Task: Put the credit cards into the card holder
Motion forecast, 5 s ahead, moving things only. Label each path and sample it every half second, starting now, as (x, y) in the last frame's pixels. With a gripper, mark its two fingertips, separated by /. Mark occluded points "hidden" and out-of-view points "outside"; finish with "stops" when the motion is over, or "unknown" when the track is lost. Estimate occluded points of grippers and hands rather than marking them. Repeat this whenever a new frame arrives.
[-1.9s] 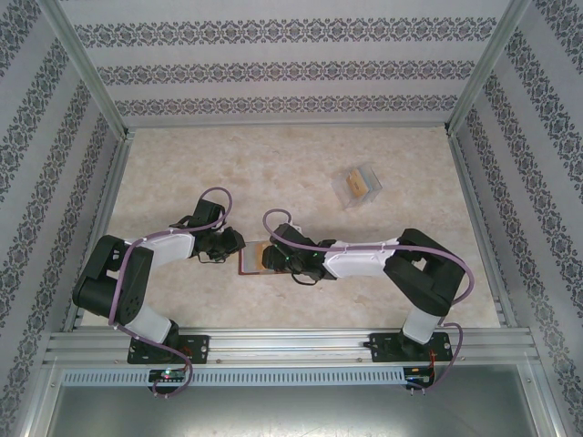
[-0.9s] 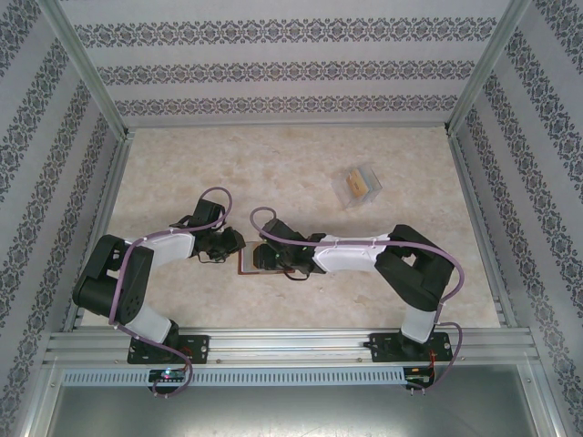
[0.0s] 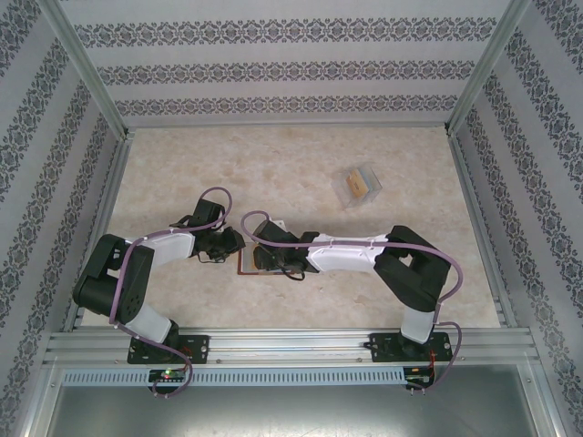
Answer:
robot's left gripper: (239, 251)/(244, 248) (239, 251)/(244, 248) (239, 251)/(244, 248) (239, 251)/(244, 248) (239, 251)/(245, 247) (239, 250)/(248, 245) (235, 252)/(249, 246) (219, 240)/(241, 235) (215, 242)/(237, 237) (214, 243)/(237, 239) (212, 246)/(235, 242)
robot's right gripper: (261, 257)/(273, 256) (262, 256)/(273, 255) (258, 255)/(268, 254) (253, 258)/(263, 257) (250, 258)/(260, 259) (266, 242)/(280, 242) (343, 179)/(364, 178) (360, 179)/(382, 177) (358, 181)/(377, 177) (367, 177)/(382, 173) (371, 176)/(372, 176)

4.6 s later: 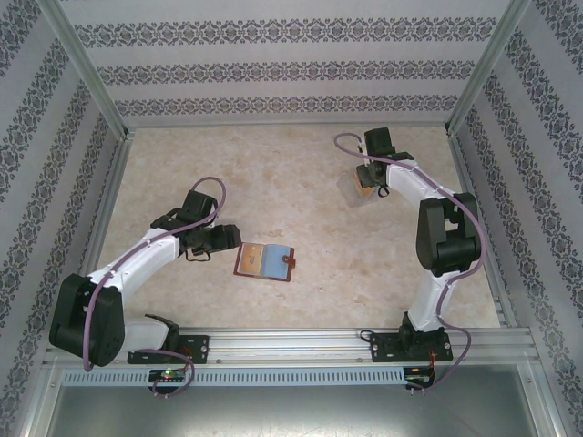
orange credit card: (363, 183) (356, 190) (348, 198) (341, 205) hidden hidden hidden hidden (288, 261) stops
robot's left gripper: (214, 245)/(236, 240) (212, 246)/(234, 241) (211, 246)/(234, 241) (225, 261)/(245, 255) stops
robot's right gripper: (368, 177)/(381, 173) (371, 176)/(372, 176) (373, 172)/(373, 172) (346, 202)/(346, 202) (298, 245)/(299, 245) (275, 250)/(275, 250) (292, 256)/(292, 256) (295, 259)/(295, 259) (292, 259)/(292, 259) stops

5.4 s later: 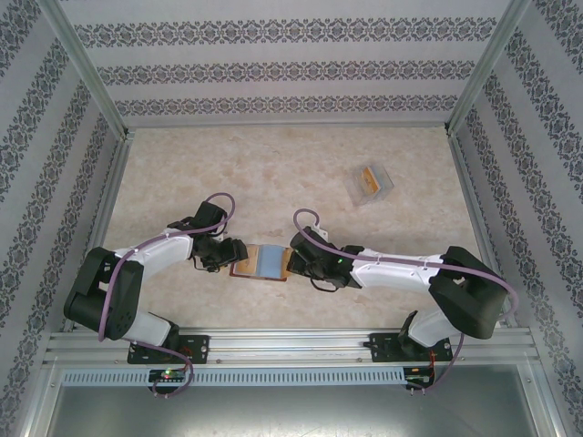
orange credit card: (289, 262) (289, 262) (287, 261) (286, 261) (286, 262) (287, 263) (287, 263) (285, 261) (283, 257) (265, 256) (252, 257)
robot's right gripper: (294, 261)/(294, 261) (292, 260)/(292, 260) (291, 258)/(291, 258) (290, 259)/(290, 259) (292, 259)/(292, 260) (292, 261)/(293, 261) (292, 260)/(292, 260) (290, 259)/(290, 259) (285, 255)/(286, 255) (274, 256)/(274, 256) (254, 254)/(254, 254)

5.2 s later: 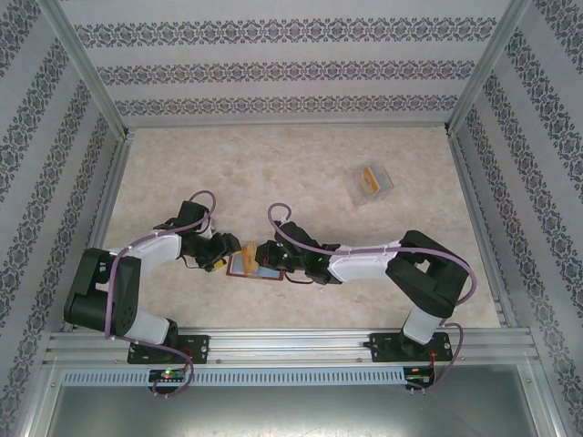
orange credit card: (250, 258) (264, 252) (263, 255) (264, 258) (267, 259) (264, 259) stops
robot's left gripper: (226, 262)/(240, 252) (226, 264)/(238, 256) (227, 266)/(236, 260) stops
robot's right gripper: (256, 255)/(257, 255) (270, 251)/(271, 251) (270, 257)/(271, 257) (269, 258)/(269, 258) (275, 258)/(276, 258) (270, 258)/(271, 258) (270, 257)/(270, 257) (271, 257)/(272, 258) (268, 256)/(268, 257) stops

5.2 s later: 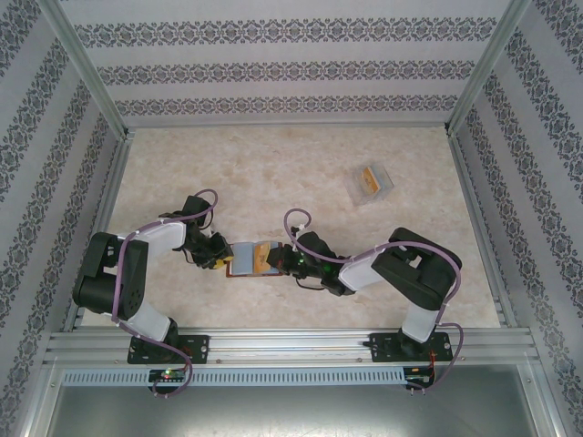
orange credit card: (262, 258) (261, 259) (260, 257) (260, 256) (255, 255) (259, 255) (260, 256) (256, 257) (251, 256) stops
robot's right gripper: (266, 257)/(266, 257) (264, 259)/(265, 259) (264, 256)/(264, 257) (264, 256)/(264, 256) (257, 253)/(258, 254) (264, 253)/(264, 254) (265, 255)/(265, 256) (260, 257)/(260, 257) (257, 254)/(257, 254) (252, 255)/(254, 256) (256, 256)/(260, 258)

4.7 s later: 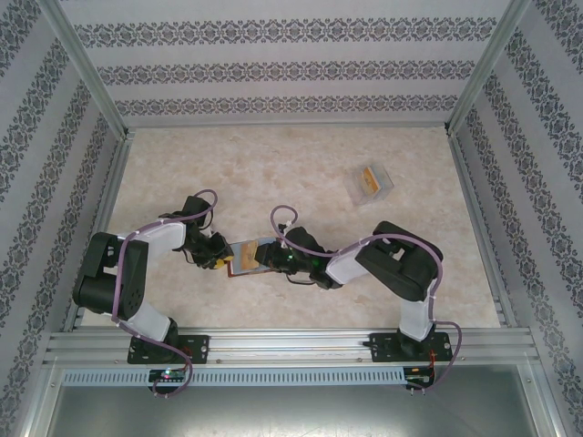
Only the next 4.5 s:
robot's left gripper: (227, 266)/(232, 262) (227, 266)/(232, 262) (227, 264)/(233, 259) (225, 262)/(238, 252) (226, 263)/(241, 252) (226, 263)/(241, 253) (227, 264)/(241, 254) (241, 249)/(253, 240) (254, 250)/(265, 241) (257, 246)/(268, 240)
robot's right gripper: (254, 254)/(258, 257) (254, 256)/(255, 257) (253, 256)/(254, 256) (262, 243)/(271, 244) (271, 253)/(287, 251) (285, 252)/(295, 251) (284, 251)/(286, 252) (273, 248)/(274, 248) (273, 250)/(279, 251) (278, 242)/(288, 245)

